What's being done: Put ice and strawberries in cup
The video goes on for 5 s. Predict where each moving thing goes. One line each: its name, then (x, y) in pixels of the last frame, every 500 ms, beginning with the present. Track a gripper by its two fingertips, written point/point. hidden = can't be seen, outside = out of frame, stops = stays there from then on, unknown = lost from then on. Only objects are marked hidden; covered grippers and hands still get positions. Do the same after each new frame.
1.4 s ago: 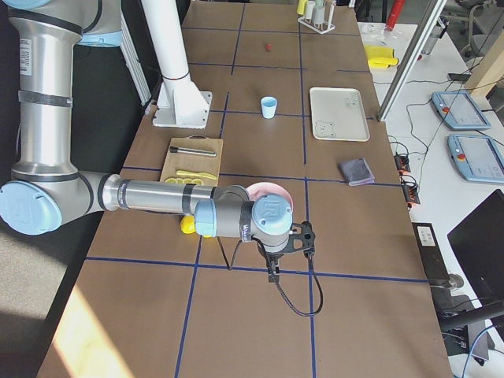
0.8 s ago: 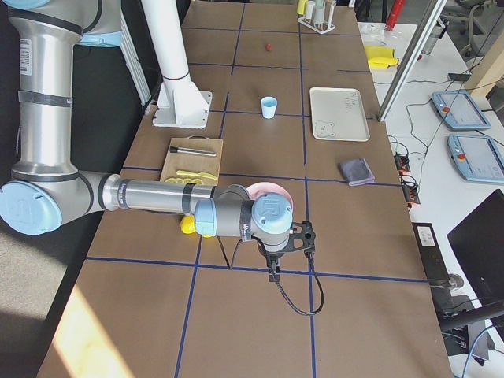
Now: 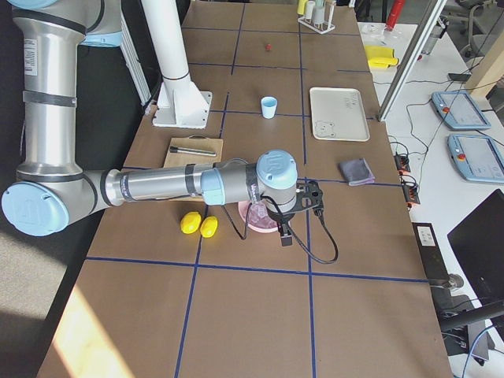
clear ice cube: hidden hidden hidden (276, 220) (276, 220) (276, 220) (276, 220) (276, 220) (276, 220) (277, 212) (278, 190)
robot's right gripper: (281, 215)/(286, 242) (281, 193)/(289, 217) (275, 194)/(283, 210) (268, 202)/(275, 215) (270, 206)/(277, 219) (273, 207)/(280, 220) (272, 208)/(279, 221) (270, 209)/(276, 221) (269, 210)/(275, 223) (271, 214)/(273, 219) (273, 201)/(276, 205)

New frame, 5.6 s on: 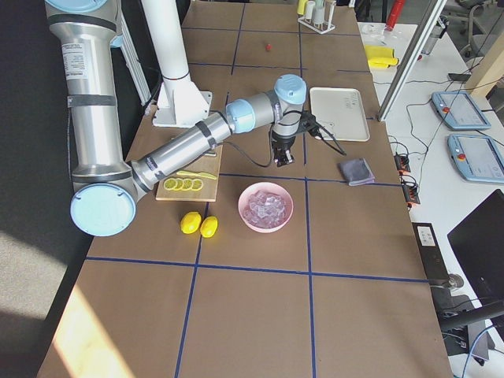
clear ice cube: (279, 165) (281, 124) (281, 96) (274, 94) (270, 95) (269, 102) hidden hidden hidden hidden hidden
robot's right gripper: (277, 160)/(280, 164) (287, 107)/(289, 112) (278, 90)/(279, 94) (271, 86)/(272, 90) (268, 94)/(268, 98) (267, 97)/(268, 101) (270, 86)/(271, 100) (274, 93)/(278, 108) (281, 121)/(289, 136) (279, 152)/(290, 169) (274, 181)/(285, 199)

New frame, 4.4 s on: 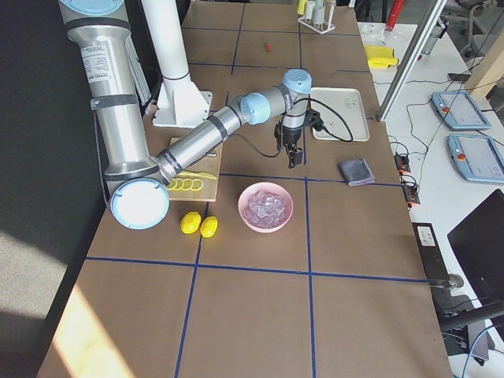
clear ice cube: (262, 214) (262, 214) (262, 214) (262, 214) (262, 214) (262, 214) (262, 214) (262, 214) (263, 209) (268, 187) (272, 164)
robot's right gripper: (280, 150)/(291, 166) (274, 179)/(285, 197) (270, 190)/(281, 208) (260, 196)/(270, 214) (255, 201)/(265, 219) (256, 203)/(265, 219) (257, 204)/(265, 218) (258, 206)/(264, 216) (259, 209)/(262, 214) (259, 200)/(262, 206) (262, 173)/(265, 179)

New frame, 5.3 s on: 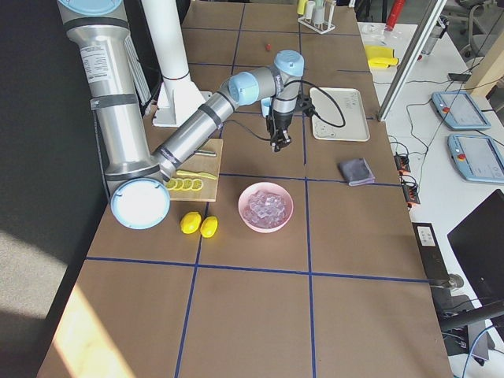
clear ice cube: (275, 151) (276, 127) (277, 103) (275, 99) (272, 100) hidden hidden hidden hidden hidden hidden
robot's right gripper: (272, 147)/(276, 153) (278, 99)/(280, 104) (276, 92)/(278, 97) (273, 93)/(274, 97) (271, 96)/(272, 100) (269, 93)/(271, 102) (269, 84)/(271, 97) (273, 101)/(278, 115) (279, 139)/(289, 154) (272, 164)/(282, 182) (267, 184)/(274, 203)

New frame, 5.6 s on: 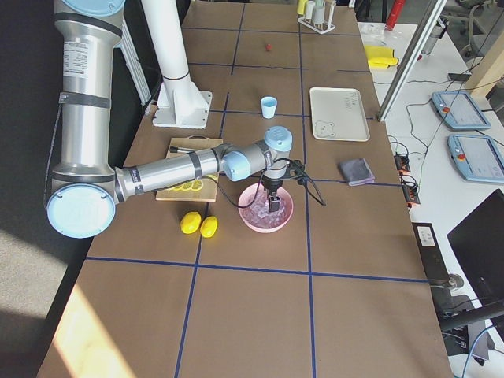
clear ice cube: hidden hidden (271, 208) (271, 208) (271, 208) (271, 208) (271, 208) (271, 208) (270, 201) (268, 192) (267, 177)
robot's right gripper: (266, 191)/(271, 211) (266, 188)/(272, 207) (267, 189)/(273, 207) (266, 192)/(271, 208) (267, 194)/(271, 208) (267, 195)/(270, 207) (267, 197)/(271, 209) (267, 198)/(270, 209) (267, 201)/(269, 206) (266, 193)/(268, 198) (268, 164)/(270, 169)

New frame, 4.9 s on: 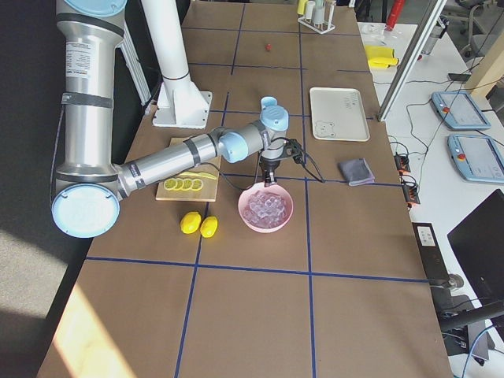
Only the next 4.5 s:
clear ice cube: (267, 186) (266, 153) (265, 120) (266, 102) (268, 100) (270, 98) (270, 99) (269, 100) hidden hidden
robot's left gripper: outside/(284, 2) (283, 4)/(282, 10) (280, 12)/(280, 19) (278, 16)/(278, 23) (277, 18)/(278, 26) (277, 19)/(277, 26) (277, 19)/(277, 26) (277, 20)/(277, 27) (275, 23)/(275, 31) (269, 34)/(269, 42)
robot's right gripper: (266, 174)/(267, 179) (273, 138)/(275, 143) (268, 108)/(269, 112) (263, 94)/(264, 98) (266, 92)/(267, 95) (269, 93)/(270, 97) (269, 94)/(269, 98) (268, 87)/(269, 99) (269, 85)/(271, 99) (276, 93)/(278, 107)

